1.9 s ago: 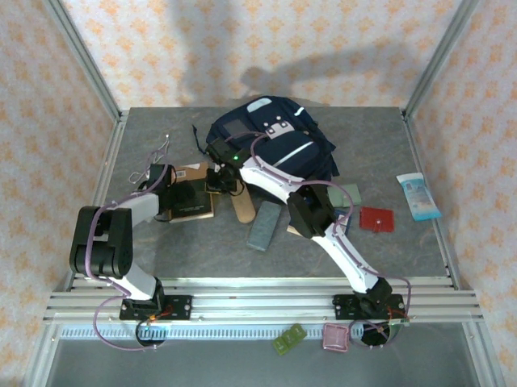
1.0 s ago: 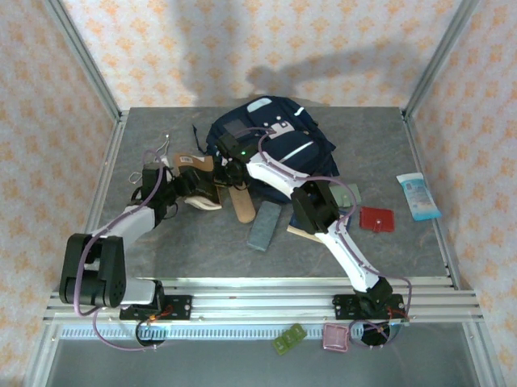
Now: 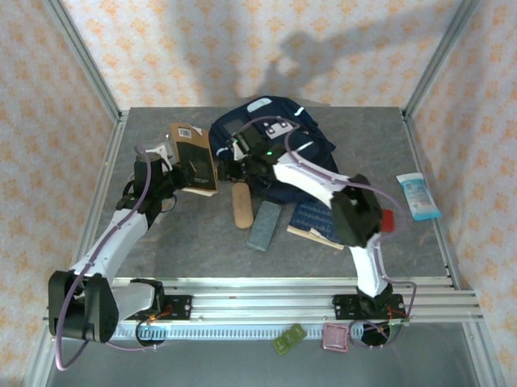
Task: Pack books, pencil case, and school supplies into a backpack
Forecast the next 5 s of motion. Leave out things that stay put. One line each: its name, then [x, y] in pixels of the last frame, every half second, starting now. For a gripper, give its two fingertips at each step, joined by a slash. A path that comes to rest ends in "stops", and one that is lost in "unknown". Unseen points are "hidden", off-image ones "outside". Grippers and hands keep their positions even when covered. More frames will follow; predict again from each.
brown and black book: [194, 159] [216, 151] [231, 145] [238, 143] [246, 142] [256, 141] [257, 145] [257, 151] [261, 151] [247, 139] [248, 130]
left gripper: [195, 168]/[193, 174] [213, 162]/[210, 167] [222, 157]/[219, 162] [226, 156]/[223, 161] [227, 146]/[224, 153] [226, 130]/[224, 138] [230, 126]/[225, 139] [235, 124]/[226, 143] [234, 134]/[229, 143] [226, 126]/[223, 134] [224, 123]/[222, 130]
right gripper: [220, 168]/[221, 178] [236, 163]/[239, 170] [246, 159]/[248, 165] [249, 158]/[252, 163] [256, 158]/[259, 161] [265, 159]/[269, 158] [268, 161]/[274, 161] [271, 163]/[276, 164] [276, 162]/[284, 163] [280, 150]/[279, 160] [279, 142]/[277, 152]

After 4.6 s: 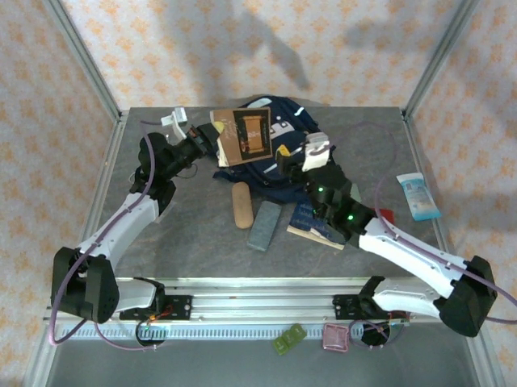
brown and black book: [243, 136] [249, 128] [256, 121] [264, 116] [306, 127] [357, 143] [358, 156] [344, 161] [329, 167] [302, 154] hidden
left gripper: [224, 124]/[221, 131] [224, 122]/[222, 130] [224, 121]/[223, 128] [227, 121]/[227, 128] [259, 136]/[258, 144] [297, 160]/[294, 170] [304, 164]/[299, 171] [301, 146]/[297, 153] [299, 129]/[295, 134] [297, 121]/[293, 126] [295, 117]/[292, 122]
right gripper: [281, 147]/[278, 159] [279, 140]/[277, 151] [276, 134]/[276, 143] [277, 129]/[278, 136] [311, 135]/[313, 141] [355, 150]/[356, 156] [356, 162]/[358, 167] [345, 165]/[347, 170] [334, 168]/[336, 173] [306, 154]/[309, 159] [280, 145]/[282, 150]

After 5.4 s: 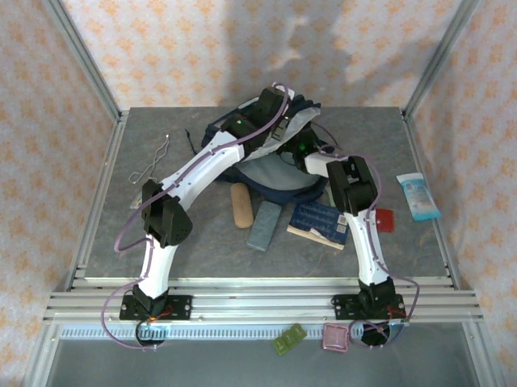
left gripper: [290, 116]/[287, 121] [292, 121]/[288, 126] [296, 136]/[293, 141] [309, 143]/[305, 148] [302, 167]/[296, 174] [311, 208]/[304, 217] [309, 222]/[304, 232] [308, 213]/[301, 224] stops
right gripper: [272, 145]/[275, 152] [282, 148]/[285, 159] [309, 164]/[309, 173] [317, 194]/[315, 203] [321, 202]/[320, 212] [325, 196]/[325, 206] [328, 200]/[328, 209] [327, 207]/[327, 217] [324, 209]/[326, 220] [323, 208]/[325, 219] [320, 207]/[323, 217]

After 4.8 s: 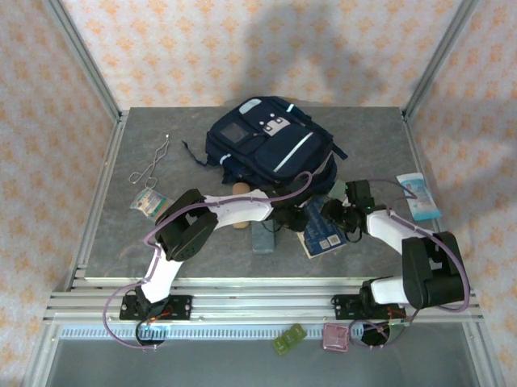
blue book with yellow label: [317, 227] [314, 221] [311, 214] [307, 204] [304, 177] [302, 173] [307, 175] [304, 172] [297, 169] [291, 165] [321, 161]
left gripper: [309, 216]/[304, 227] [305, 211]/[300, 222] [301, 207]/[297, 218] [300, 196]/[297, 206] [315, 158]/[313, 167] [321, 149]/[318, 161] [319, 146]/[313, 159] [307, 143]/[301, 154] [291, 139]/[286, 148] [275, 135]/[271, 142] [290, 141]/[285, 148]
right gripper: [322, 208]/[325, 219] [319, 206]/[322, 215] [316, 205]/[318, 212] [313, 199]/[315, 205] [309, 178]/[312, 185] [302, 174]/[306, 178] [298, 173]/[309, 173] [298, 171]/[309, 172] [299, 169]/[307, 172] [300, 167]/[305, 171] [326, 165]/[330, 170]

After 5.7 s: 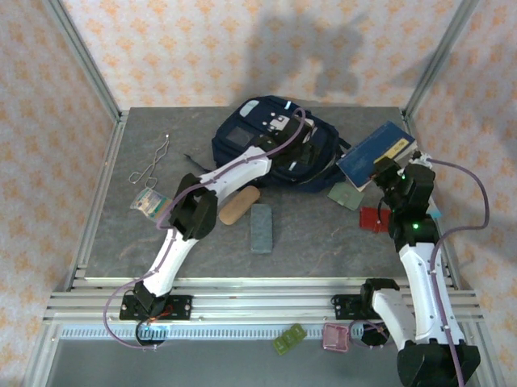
blue book with yellow label: [376, 156] [376, 165] [372, 164] [373, 167] [326, 168] hidden hidden hidden hidden hidden hidden
left gripper: [320, 151]/[315, 162] [324, 165]/[317, 174] [321, 173]/[317, 177] [313, 158]/[309, 163] [305, 130]/[301, 135] [303, 129]/[300, 134] [301, 128]/[298, 133] [300, 127]/[297, 132] [308, 133]/[304, 138] [316, 138]/[311, 147] [299, 147]/[293, 159]
right gripper: [372, 164]/[374, 169] [372, 171]/[372, 177] [369, 171]/[370, 177] [370, 173]/[371, 179] [332, 169]/[334, 175] [312, 162]/[314, 168] [292, 155]/[295, 162] [287, 150]/[290, 161] [304, 159]/[304, 170] [304, 173]/[304, 185] [294, 179]/[293, 193]

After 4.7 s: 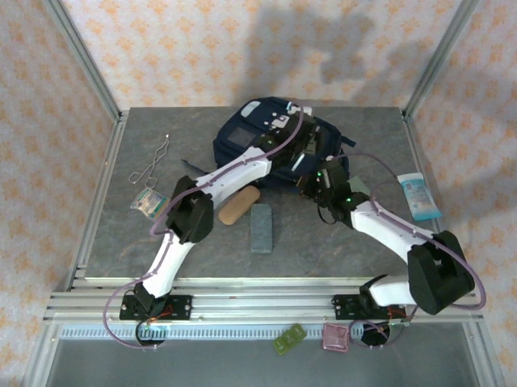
navy backpack: [279, 145] [281, 145] [282, 145] [284, 145] [288, 148] [290, 148] [290, 148] [291, 148] [292, 149] stops
left gripper: [319, 139]/[313, 152] [286, 152]/[279, 163] [252, 164]/[244, 175] [247, 162]/[243, 170] [257, 159]/[254, 163] [259, 158]/[256, 162] stops
right gripper: [301, 178]/[300, 192] [290, 180]/[289, 193] [279, 182]/[279, 195] [272, 188]/[273, 201] [266, 175]/[263, 190] [260, 168]/[258, 181] [261, 170]/[260, 181] [263, 171]/[262, 179] [270, 173]/[268, 183] [275, 175]/[274, 185] [276, 175]/[275, 185]

